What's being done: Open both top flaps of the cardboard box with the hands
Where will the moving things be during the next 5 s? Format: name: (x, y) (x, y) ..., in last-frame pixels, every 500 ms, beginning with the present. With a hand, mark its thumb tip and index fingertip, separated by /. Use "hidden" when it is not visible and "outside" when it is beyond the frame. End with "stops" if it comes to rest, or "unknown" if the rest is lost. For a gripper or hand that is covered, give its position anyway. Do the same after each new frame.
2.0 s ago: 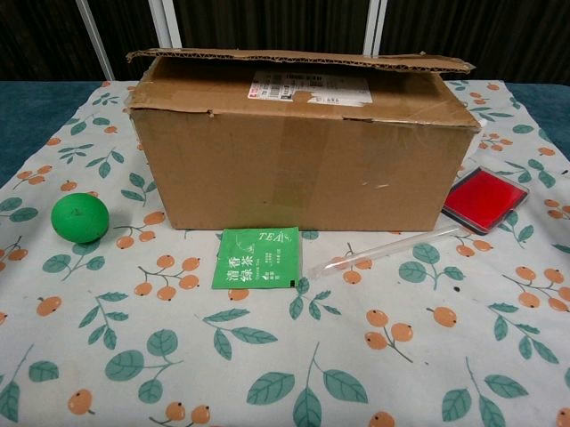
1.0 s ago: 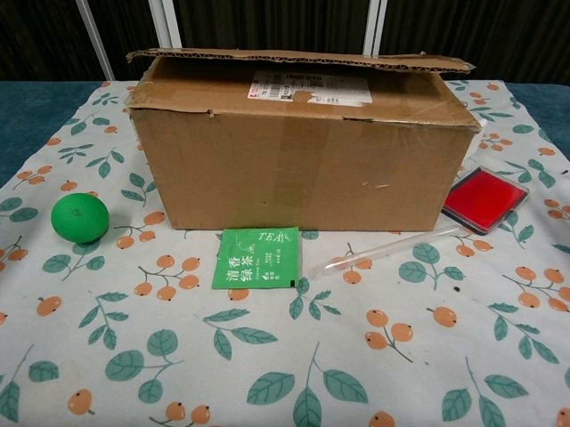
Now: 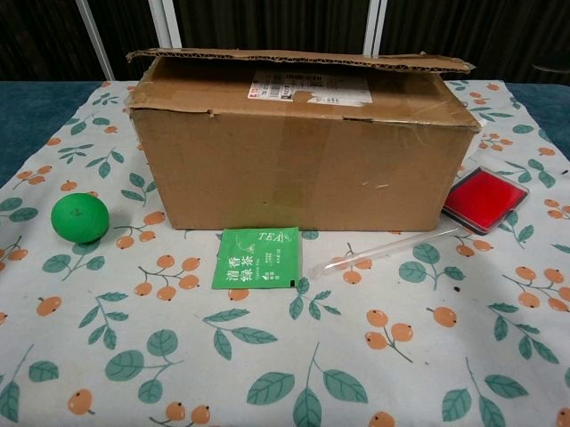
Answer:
right robot hand: (545, 53)/(534, 66) (444, 76)/(448, 90) (422, 64)/(411, 82) outside outside outside outside outside outside outside outside

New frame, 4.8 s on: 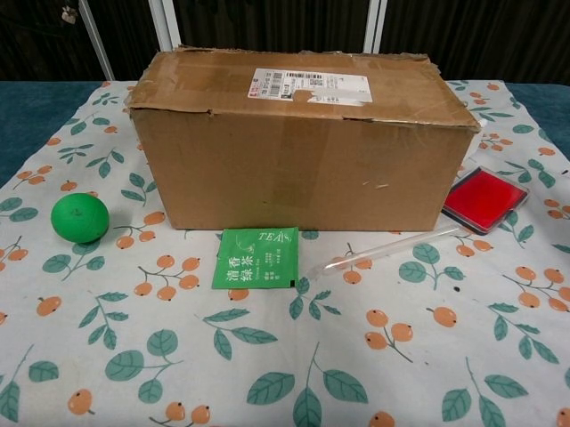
brown cardboard box: (303, 140) (303, 140) (303, 138) (303, 133) (303, 132) (305, 141) (304, 156) stops
green tea packet: (257, 258) (257, 258) (257, 258) (257, 258) (257, 259) (258, 270) stops
left robot hand: outside (214, 50)/(233, 52) (214, 46)/(233, 49) (214, 7)/(230, 9) outside outside (209, 57)/(241, 63) (142, 35)/(129, 12) outside outside outside

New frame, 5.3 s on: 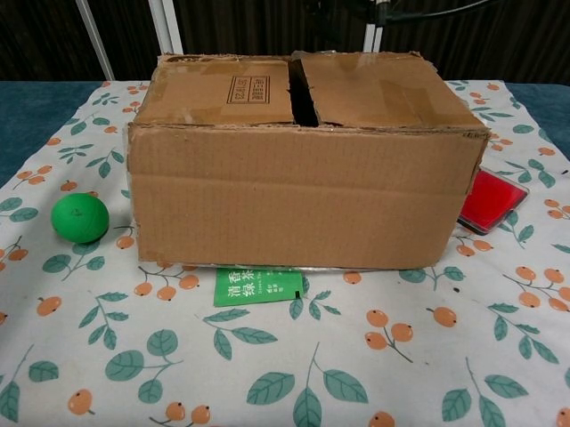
right robot hand: (367, 20)/(338, 43) (356, 78)/(327, 100) (334, 87)/(313, 111) (333, 90)/(313, 114) (354, 74)/(322, 94) (369, 48)/(338, 66) (380, 20)/(351, 38) (385, 3)/(359, 20) outside outside outside

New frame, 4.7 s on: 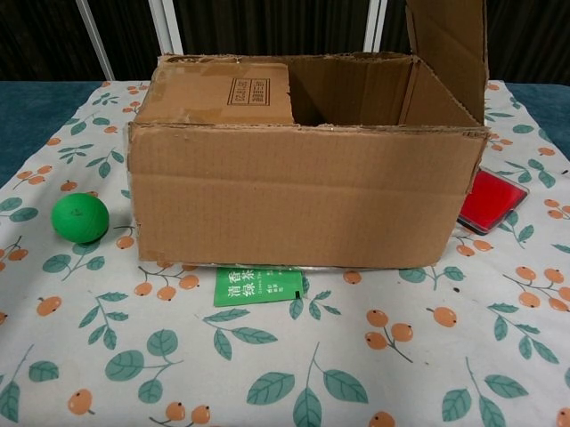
left robot hand: outside outside outside outside outside (4, 29)/(37, 15) outside outside (261, 50)/(299, 86) (274, 67)/(304, 95) (266, 71)/(289, 94)

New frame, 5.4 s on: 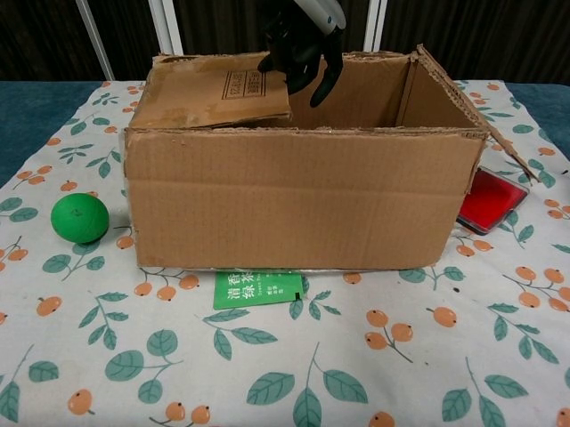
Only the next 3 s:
left robot hand: (261, 69)/(288, 92) (245, 21)/(272, 38) outside outside outside outside (30, 5)/(13, 2)

